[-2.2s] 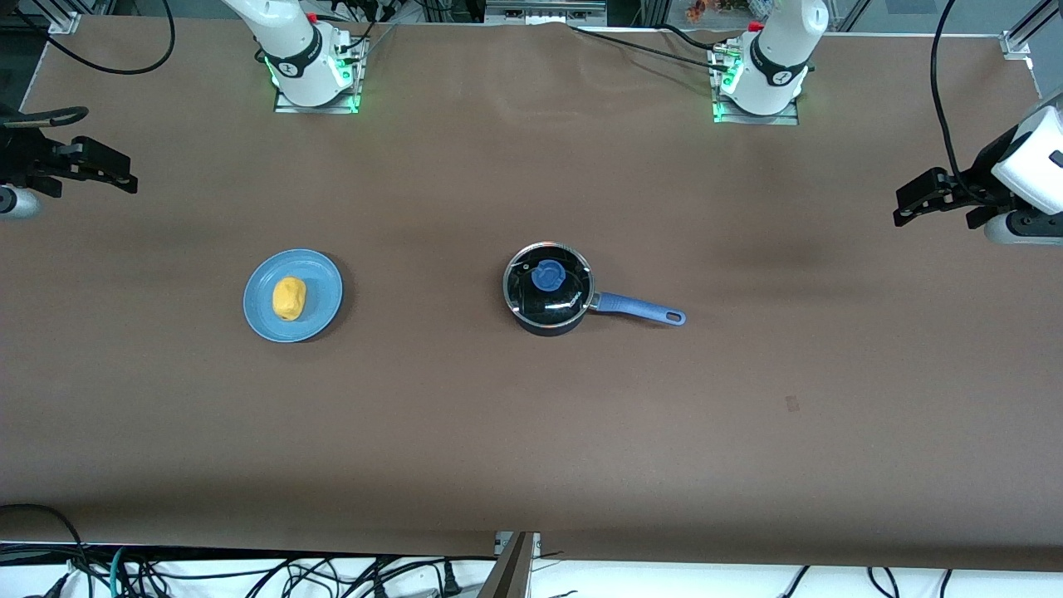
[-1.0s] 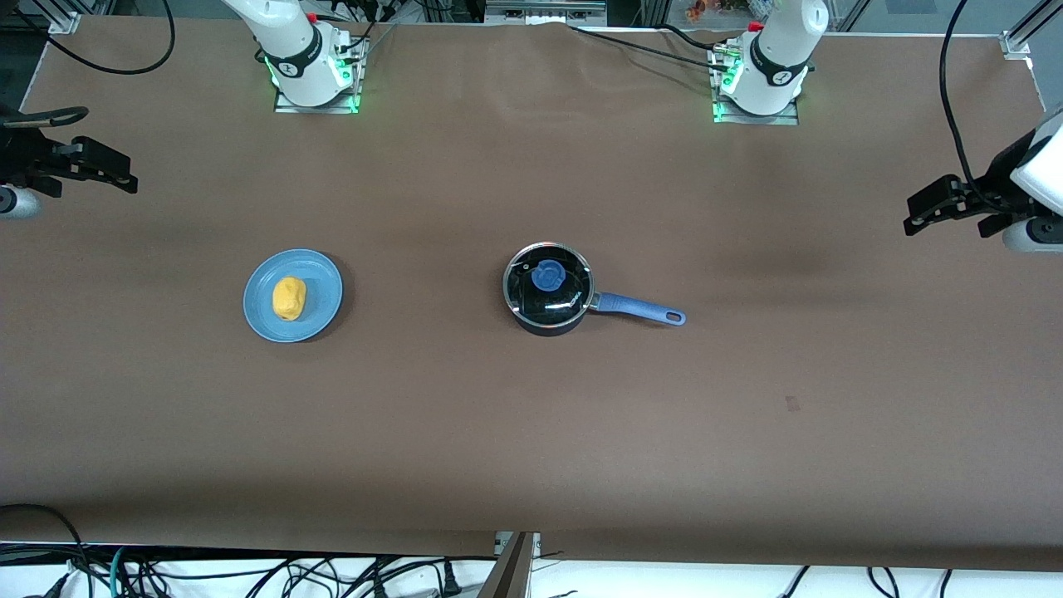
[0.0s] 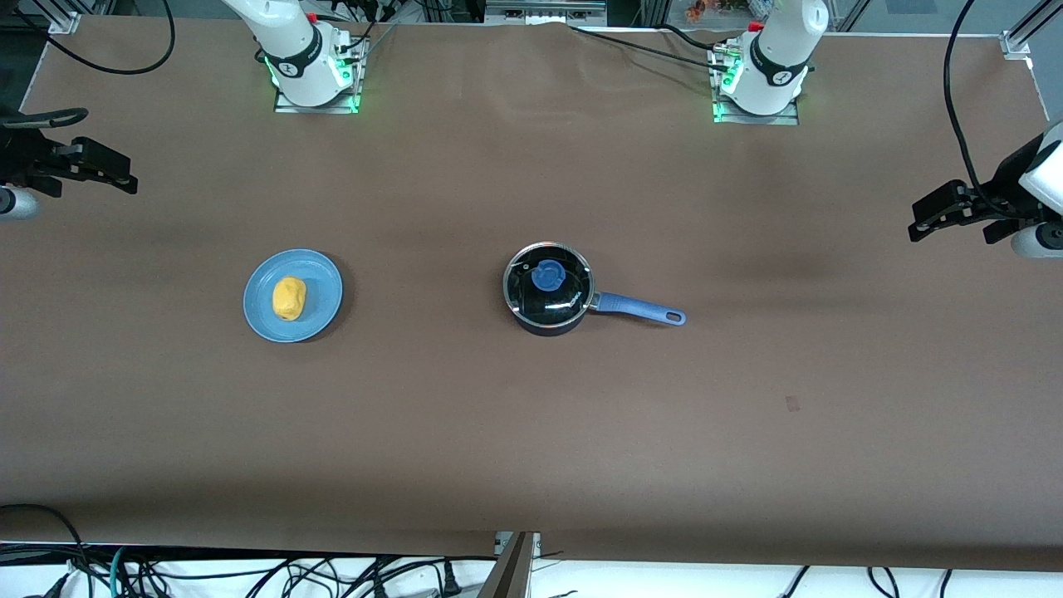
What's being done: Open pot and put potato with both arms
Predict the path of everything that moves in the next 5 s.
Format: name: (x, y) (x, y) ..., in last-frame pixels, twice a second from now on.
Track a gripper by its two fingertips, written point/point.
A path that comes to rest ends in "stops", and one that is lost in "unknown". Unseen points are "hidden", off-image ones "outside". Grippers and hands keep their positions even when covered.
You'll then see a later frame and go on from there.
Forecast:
robot's left gripper: (913, 234)/(983, 235) (913, 234)/(983, 235) (905, 230)/(974, 232) (854, 228)/(920, 229) (723, 239)/(783, 240) (594, 264)/(647, 265) (537, 262)/(586, 263) (521, 260)/(568, 263) (524, 271)/(570, 275) stops
robot's right gripper: (63, 191)/(132, 188) (81, 205)/(147, 202) (147, 258)/(203, 253) (209, 292)/(257, 290) (245, 297)/(290, 298) (264, 297)/(307, 297) (269, 293)/(310, 294) (280, 294)/(304, 294) stops

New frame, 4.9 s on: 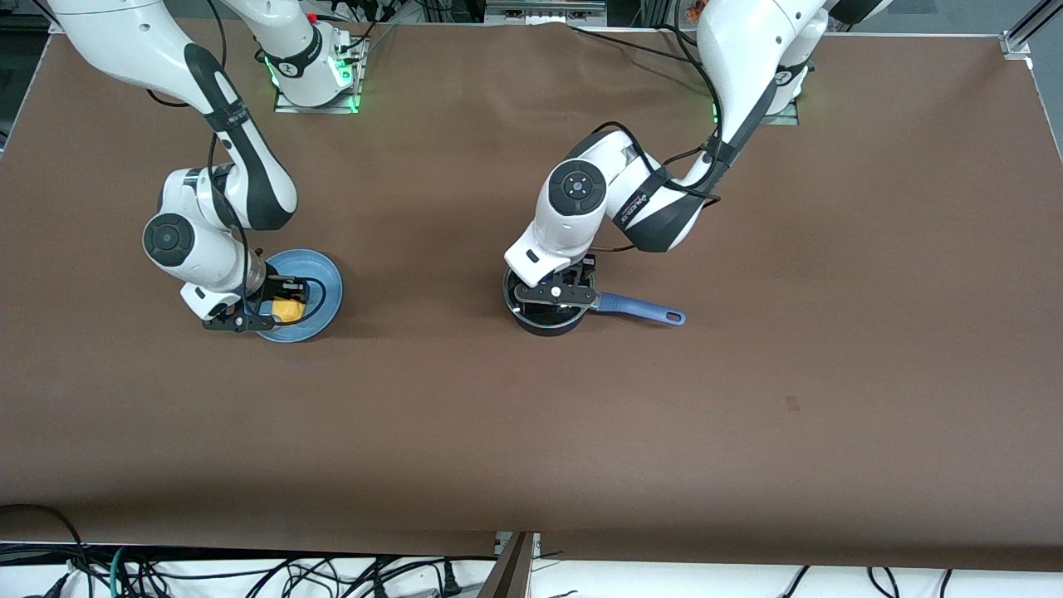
yellow potato: (287, 302) (286, 311) (324, 322) (439, 310) (505, 302) (545, 297) stops
glass lid with blue knob: (548, 286) (552, 296) (620, 325) (773, 314) (799, 304) (802, 299) (797, 306) (791, 313) stops
robot's left gripper: (531, 275)/(563, 278) (535, 283)/(568, 285) (608, 311)/(644, 314) (776, 309)/(813, 319) (791, 282)/(825, 292) (793, 290)/(824, 299) (790, 301)/(822, 310) (796, 303)/(841, 316) (832, 291)/(886, 305) (885, 235)/(953, 248) (911, 221)/(987, 234)
robot's right gripper: (278, 299)/(302, 300) (276, 308)/(300, 308) (313, 316)/(339, 314) (427, 304)/(454, 305) (521, 290)/(547, 292) (537, 285)/(562, 285) (531, 282)/(569, 282) (486, 296)/(534, 297) (356, 292)/(412, 289) (163, 278)/(226, 274) (116, 212)/(181, 211)

